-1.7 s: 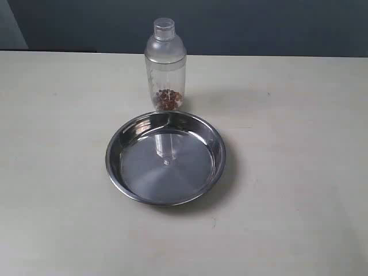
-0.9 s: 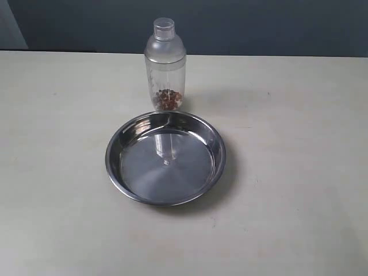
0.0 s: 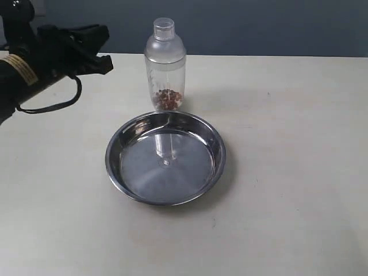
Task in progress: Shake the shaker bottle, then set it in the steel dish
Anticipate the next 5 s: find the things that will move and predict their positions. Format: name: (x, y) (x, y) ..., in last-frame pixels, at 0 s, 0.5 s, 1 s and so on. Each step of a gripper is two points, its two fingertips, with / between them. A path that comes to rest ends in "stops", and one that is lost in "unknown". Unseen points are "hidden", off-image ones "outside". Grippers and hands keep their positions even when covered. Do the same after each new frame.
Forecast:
clear plastic shaker bottle: (166, 67) (166, 67) (166, 67) (166, 66) (166, 66) (159, 39) (155, 27) (156, 53) (145, 43) (136, 76) (128, 22)
robot's left gripper: (104, 24)/(111, 26) (124, 15)/(163, 33) (156, 44)/(184, 59) (166, 58)/(193, 73) (169, 59)/(192, 72) (168, 3)/(195, 15) (170, 71)/(197, 87) (157, 29)/(194, 40) (158, 76)/(193, 89) (139, 57)/(178, 70) (143, 29)/(185, 39)

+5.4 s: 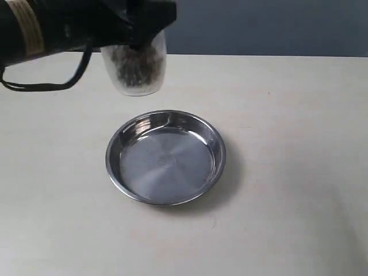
clear plastic shaker bottle: (135, 29) (137, 50) (131, 37) (141, 58) (141, 46) (145, 49) (145, 102) (143, 70) (150, 67) (170, 63) (170, 60)
robot's left gripper: (146, 18)/(189, 27) (150, 69)/(189, 83) (139, 18)/(184, 29) (151, 32)/(195, 44) (151, 42)/(193, 56) (151, 28)/(195, 39) (160, 83)/(198, 94) (138, 68)/(178, 75) (158, 53)/(196, 58) outside (192, 52)/(233, 64)

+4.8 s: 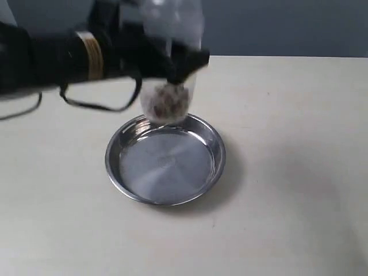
clear plastic shaker bottle: (170, 52) (169, 71) (169, 58) (169, 44) (163, 39) (159, 44) (170, 67) (164, 63) (159, 87) (161, 92) (165, 91)
robot's left gripper: (180, 29)/(222, 38) (173, 58)/(214, 72) (176, 66)/(217, 75) (169, 78)/(208, 95) (163, 22)/(209, 32) (166, 77)/(206, 91) (172, 51)/(215, 64) (176, 5)/(226, 18) (166, 99)/(206, 112) (160, 27)/(207, 47) (170, 61)/(214, 80)

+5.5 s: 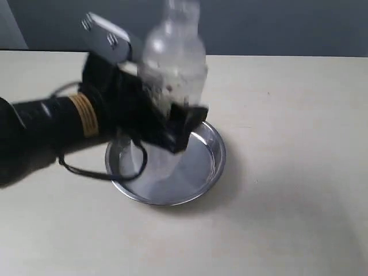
clear plastic shaker bottle: (170, 90) (162, 37) (162, 35) (173, 60) (180, 93) (180, 100) (177, 108) (174, 115) stops
robot's left gripper: (169, 72)/(212, 94) (159, 66)/(202, 84) outside (170, 68)/(212, 87) (178, 71)/(217, 93) (174, 89)/(210, 105) (169, 103)/(204, 118) (169, 94)/(208, 118) (159, 50)/(204, 76) (114, 16)/(116, 18) (7, 90)/(8, 90)

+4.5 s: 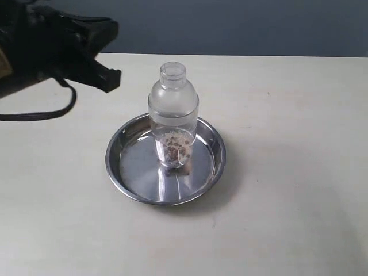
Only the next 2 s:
robot's left gripper: (114, 16)/(116, 18) (7, 90)/(8, 90) (10, 170)/(10, 170) outside outside

